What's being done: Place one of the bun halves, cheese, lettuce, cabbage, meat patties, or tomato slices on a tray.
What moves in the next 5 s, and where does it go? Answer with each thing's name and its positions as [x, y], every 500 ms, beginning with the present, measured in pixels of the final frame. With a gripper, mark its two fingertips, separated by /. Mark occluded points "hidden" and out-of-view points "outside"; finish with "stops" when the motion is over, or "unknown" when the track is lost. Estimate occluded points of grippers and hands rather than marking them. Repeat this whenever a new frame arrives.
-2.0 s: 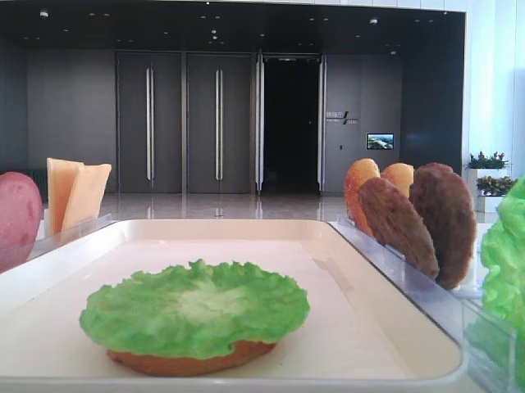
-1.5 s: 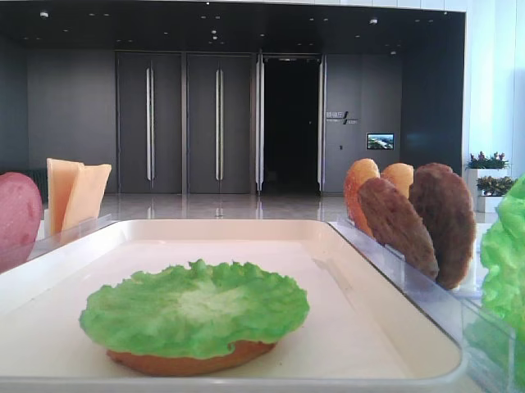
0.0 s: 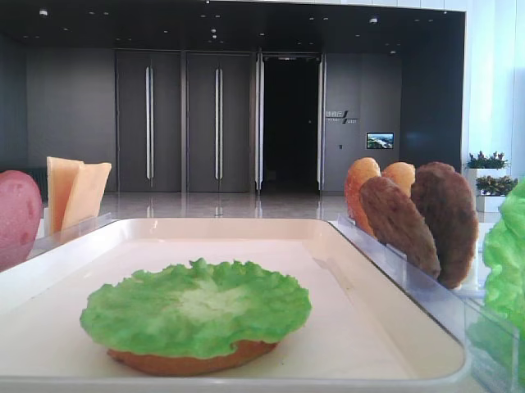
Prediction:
robot's left gripper: outside outside outside outside/[26, 114] outside/[43, 112] outside/[50, 144] outside/[52, 180] outside/[32, 220] outside/[25, 228] outside/[14, 227] outside/[1, 227]

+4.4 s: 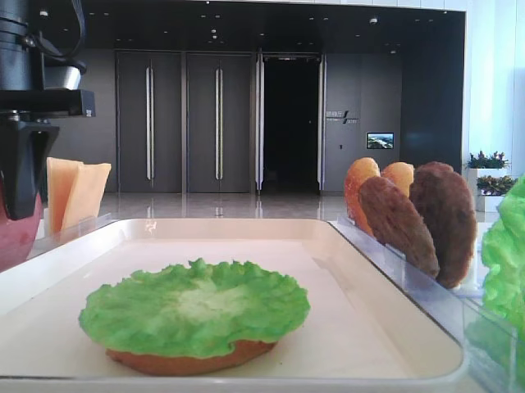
red tomato slice: [10, 221] [10, 222] [17, 186] [23, 124] [26, 58] [36, 5] [70, 3] [103, 1] [131, 0] hidden [185, 50]
robot's left gripper: outside/[17, 227] outside/[1, 227] outside/[6, 205] outside outside outside outside outside outside outside [181, 42]/[185, 33]

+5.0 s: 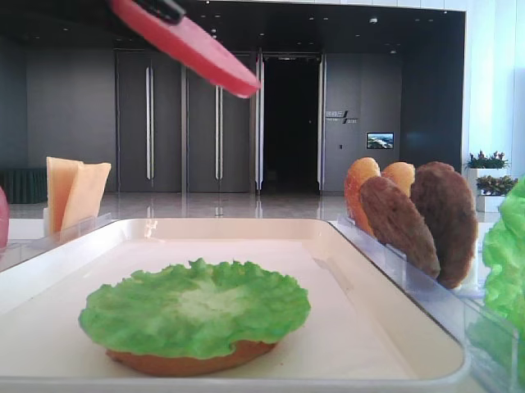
red tomato slice: [185, 43] [185, 134] [211, 183] [226, 234] [226, 237] [221, 240] [217, 243] [208, 256] [201, 269] [196, 283] [194, 291]
robot's left gripper: [183, 36]/[188, 27] [184, 128]/[189, 119] [189, 222]/[195, 215] [225, 239]/[230, 232] [224, 243]/[230, 236] [220, 247]/[225, 241] [217, 250]/[223, 243] [202, 266]/[231, 234] [164, 275]/[226, 203] [132, 161]/[187, 80] [18, 64]/[80, 2]

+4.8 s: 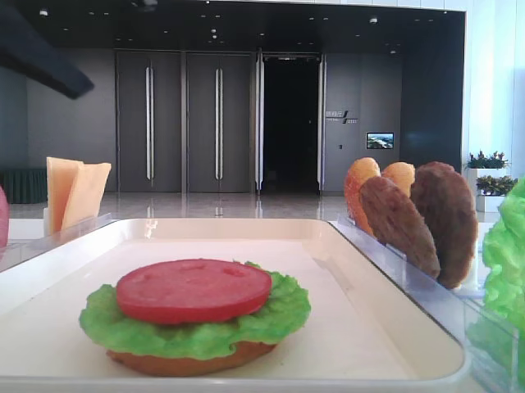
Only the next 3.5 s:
robot's left gripper: [94, 96]/[149, 21] outside outside outside outside outside outside outside

